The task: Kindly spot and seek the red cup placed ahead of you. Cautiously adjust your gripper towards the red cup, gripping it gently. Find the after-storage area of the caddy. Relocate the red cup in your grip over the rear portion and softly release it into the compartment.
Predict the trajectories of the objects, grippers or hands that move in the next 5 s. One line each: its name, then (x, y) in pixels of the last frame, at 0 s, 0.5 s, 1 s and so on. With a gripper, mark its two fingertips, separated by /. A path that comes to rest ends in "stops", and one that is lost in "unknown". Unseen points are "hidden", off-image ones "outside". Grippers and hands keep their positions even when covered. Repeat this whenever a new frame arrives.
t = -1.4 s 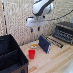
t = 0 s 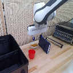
red cup: (32, 54) (32, 54) (32, 54) (32, 54) (32, 54) (32, 55) (31, 54) (28, 47) (25, 39) (22, 31) (15, 32)
gripper: (41, 37)/(35, 39) (40, 41)/(34, 43) (40, 46)/(33, 48) (39, 50)/(33, 52) (38, 53)/(32, 56) (37, 54)/(33, 55) (35, 53)/(34, 53) (34, 48)/(34, 48) (31, 40)/(30, 40) (25, 30)/(25, 30) (18, 22)/(18, 22)

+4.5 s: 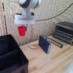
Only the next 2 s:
red cup: (22, 31) (15, 32) (8, 34) (5, 43) (6, 56)
gripper: (25, 30)/(25, 30) (18, 22)/(18, 22) (9, 28)/(9, 28) (7, 38)/(5, 38) (11, 37)/(5, 38)

